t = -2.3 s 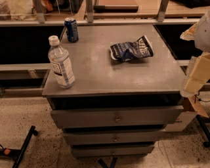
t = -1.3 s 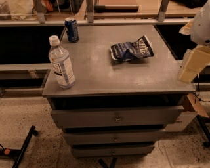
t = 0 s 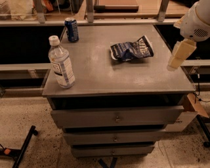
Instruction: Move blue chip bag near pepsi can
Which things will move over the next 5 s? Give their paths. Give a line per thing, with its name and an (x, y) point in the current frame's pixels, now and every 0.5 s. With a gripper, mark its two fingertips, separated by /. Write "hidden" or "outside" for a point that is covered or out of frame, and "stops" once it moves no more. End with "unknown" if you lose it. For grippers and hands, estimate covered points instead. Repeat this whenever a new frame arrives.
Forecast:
blue chip bag: (132, 50) (132, 50) (132, 50) (132, 50) (132, 50) (132, 50) (132, 50) (132, 50) (132, 50) (127, 49) (127, 51)
robot gripper with tan fingers: (170, 69)/(175, 25) (170, 71)/(174, 30) (168, 71)/(172, 31) (165, 70)/(169, 31) (159, 67)/(163, 30) (154, 66)/(159, 31) (149, 66)/(156, 32) (146, 66)/(153, 34) (141, 64)/(148, 38) (141, 58)/(143, 48) (144, 56)/(144, 52)

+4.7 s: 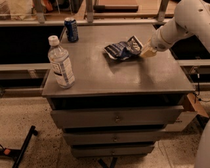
blue chip bag: (125, 49) (128, 51) (128, 50) (125, 47) (118, 43) (112, 38) (109, 33) (104, 31) (100, 29) (95, 28) (90, 29)
robot gripper with tan fingers: (141, 55)/(141, 51) (145, 55)/(146, 52) (146, 52)/(146, 49) (143, 47)/(143, 44) (135, 41)/(135, 38) (128, 35)/(127, 32) (123, 29)/(122, 27) (116, 26)/(116, 24) (110, 25)/(110, 22) (105, 24)/(104, 22) (100, 24)/(99, 22)

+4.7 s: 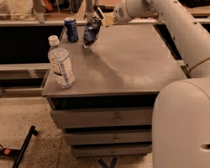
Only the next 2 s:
blue chip bag: (93, 28) (89, 29) (85, 31) (86, 36) (87, 41)
robot gripper with tan fingers: (103, 24)/(102, 21) (99, 24)/(98, 22) (94, 25)/(94, 22) (91, 27)/(92, 23) (88, 28)/(91, 24)

